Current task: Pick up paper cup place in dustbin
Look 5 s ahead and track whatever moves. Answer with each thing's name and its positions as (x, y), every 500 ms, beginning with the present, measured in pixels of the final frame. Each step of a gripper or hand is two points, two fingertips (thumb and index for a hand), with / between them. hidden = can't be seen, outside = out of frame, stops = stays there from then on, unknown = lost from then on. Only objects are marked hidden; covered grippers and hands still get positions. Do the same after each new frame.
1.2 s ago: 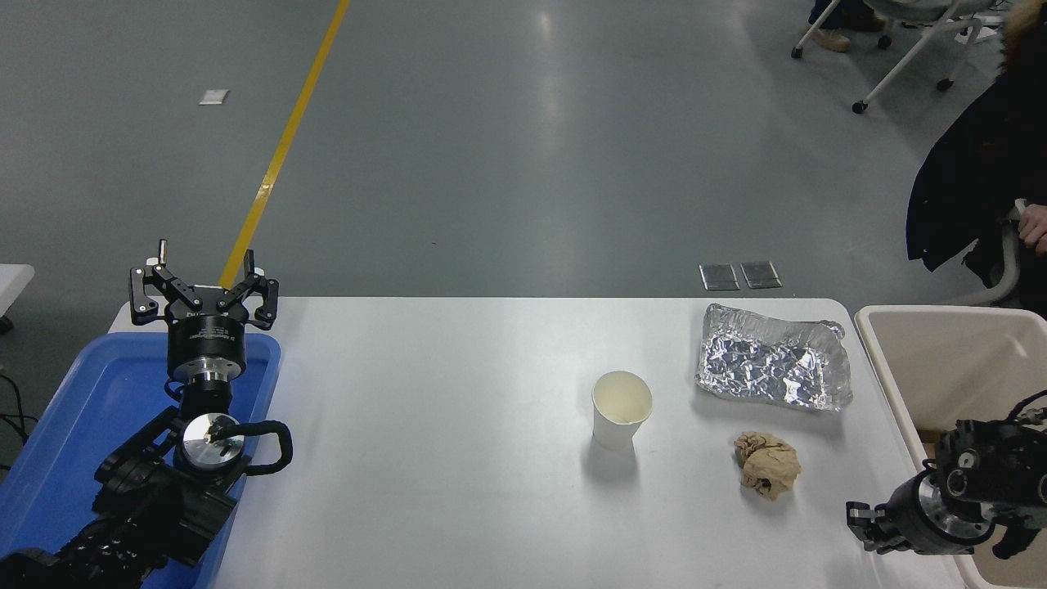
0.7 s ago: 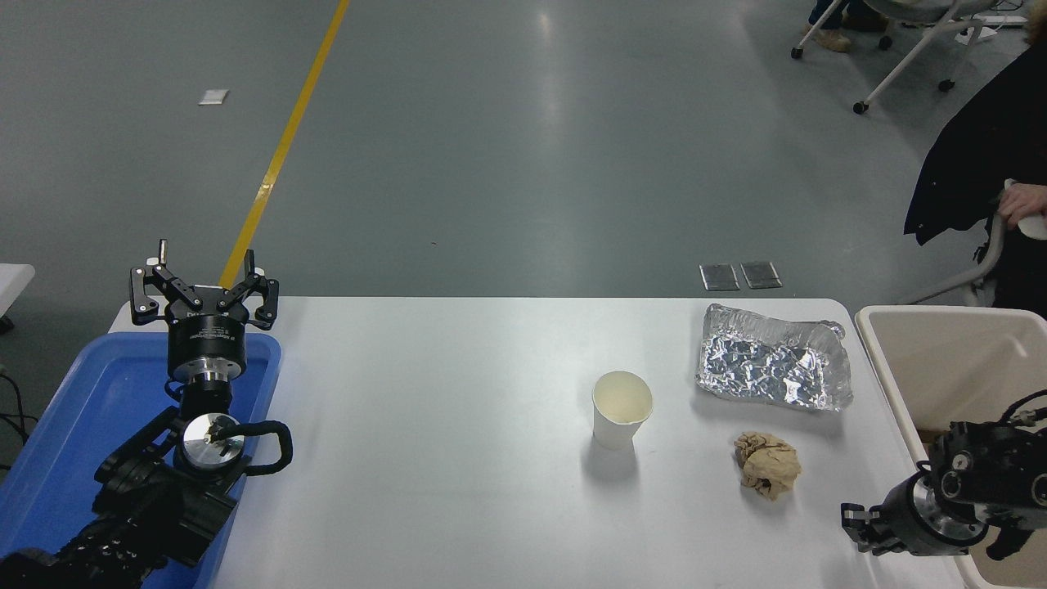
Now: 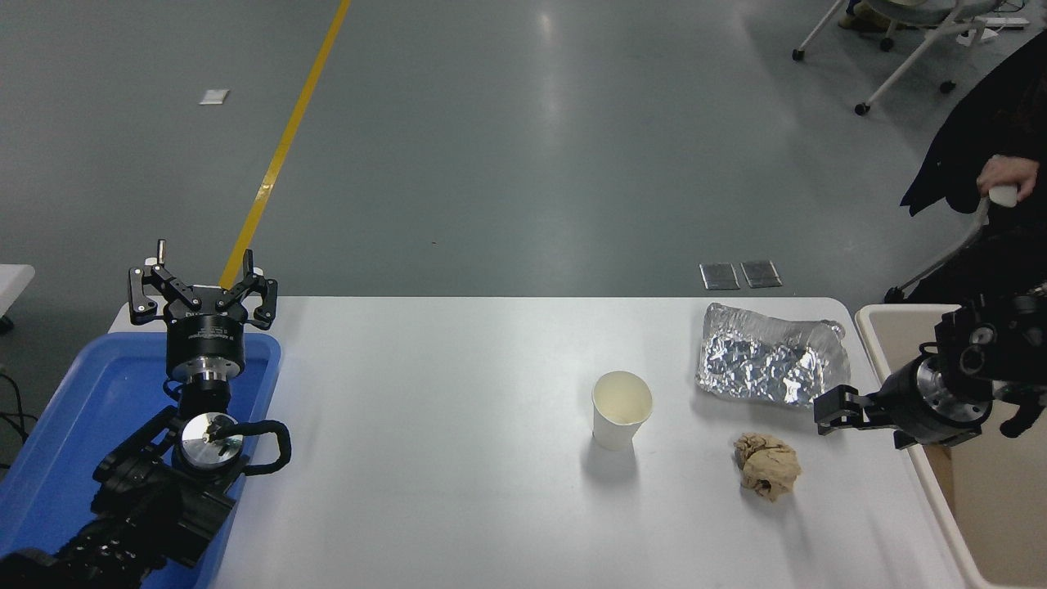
white paper cup: (620, 409) (620, 409) (620, 409) (620, 409) (620, 409) (620, 409) (621, 407) (636, 385) (697, 304) (800, 209) hidden
human hand: (985, 177)/(982, 193) (970, 164)/(965, 175) (1005, 160)/(999, 178) (1013, 175)/(1003, 190) outside (1008, 175)/(998, 188) (1014, 173)/(1003, 186) (1031, 172)/(1023, 182) outside outside outside
robot's right gripper: (825, 442)/(899, 457) (812, 335)/(894, 344) (699, 295)/(785, 285) (654, 303)/(733, 292) (637, 333)/(705, 327) (625, 393)/(682, 388) (654, 403)/(654, 403) (659, 391)/(659, 391) (734, 283)/(734, 283) (827, 199)/(827, 199) outside

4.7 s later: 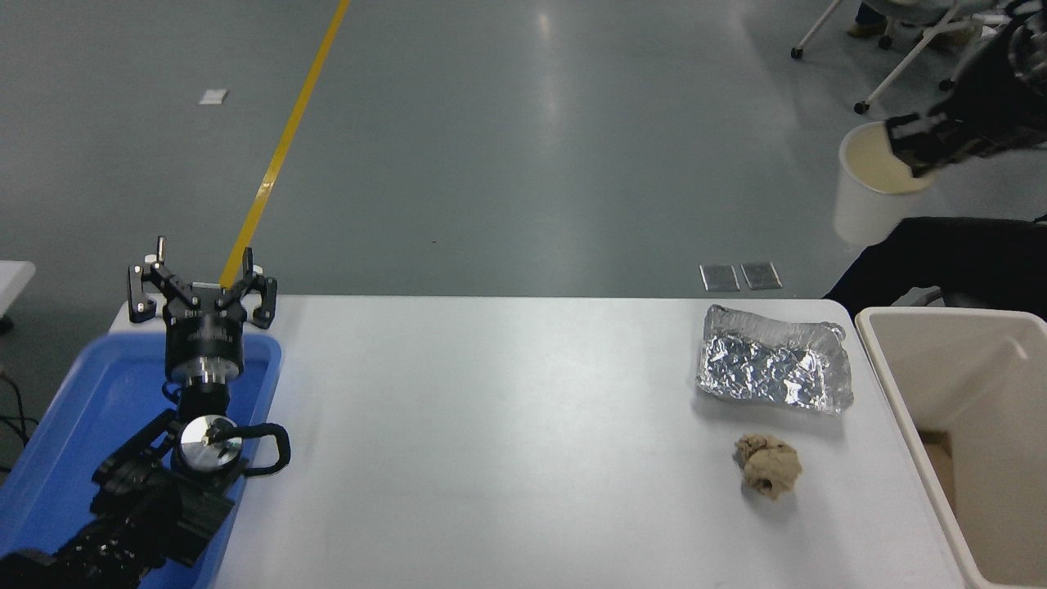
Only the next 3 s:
white paper cup: (879, 183) hidden hidden (1023, 456) hidden hidden hidden
robot's right gripper: (928, 175)/(928, 175) outside outside outside (1008, 413)/outside (958, 255)/(1040, 282) (765, 268)/(844, 268)

